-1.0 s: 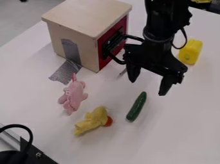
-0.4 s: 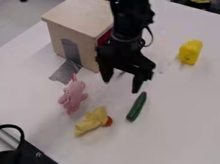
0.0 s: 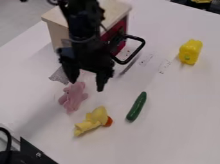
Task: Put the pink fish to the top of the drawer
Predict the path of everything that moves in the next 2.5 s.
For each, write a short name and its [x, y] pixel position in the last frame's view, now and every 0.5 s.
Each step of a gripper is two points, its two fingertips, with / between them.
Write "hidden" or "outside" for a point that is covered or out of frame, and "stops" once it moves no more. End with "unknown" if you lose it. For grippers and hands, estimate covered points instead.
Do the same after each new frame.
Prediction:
pink plush toy: [74, 96] [73, 96] [72, 83] [72, 53] [76, 34] [80, 17]
black robot gripper: [73, 83]/[100, 91] [59, 96]/[83, 103] [58, 94]/[75, 98] [58, 69]/[68, 71] [64, 49]/[71, 50] [70, 30]/[77, 31]

